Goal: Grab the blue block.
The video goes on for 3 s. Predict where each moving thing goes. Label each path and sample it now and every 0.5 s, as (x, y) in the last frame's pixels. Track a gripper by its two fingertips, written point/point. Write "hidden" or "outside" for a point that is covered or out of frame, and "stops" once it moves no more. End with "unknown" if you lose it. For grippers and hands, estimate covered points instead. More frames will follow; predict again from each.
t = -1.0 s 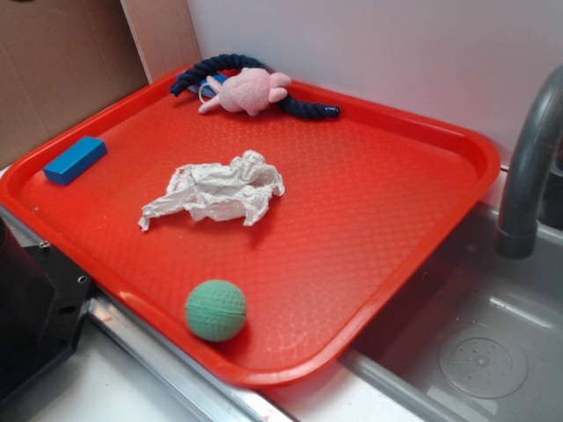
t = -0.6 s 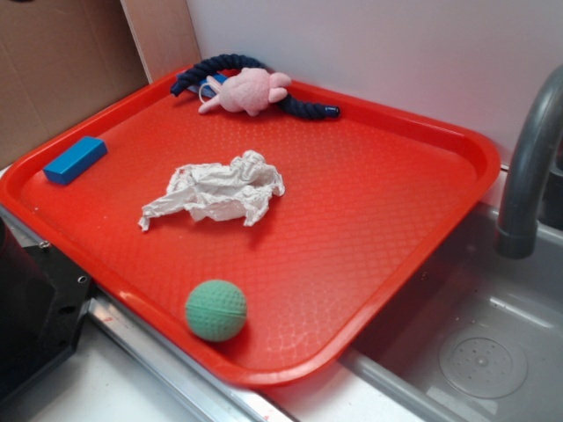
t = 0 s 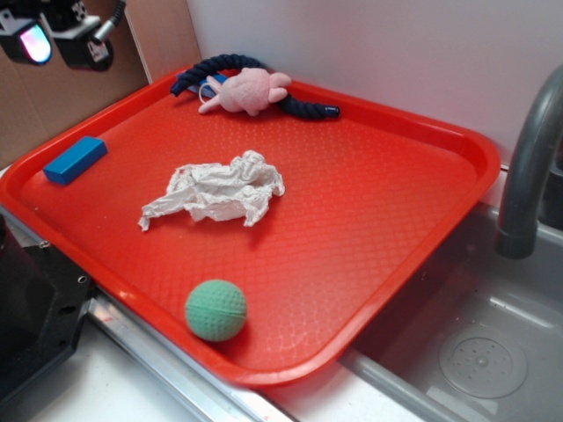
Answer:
blue block: (75, 160) (78, 160) (93, 160) (109, 161) (82, 109) (44, 44) (20, 3)
robot's right gripper: (51, 56)/(100, 60) (36, 108)/(78, 113) (59, 151)/(101, 163) (102, 167)/(139, 184) (103, 167)/(138, 177) (52, 74)/(91, 89) outside/(39, 1)

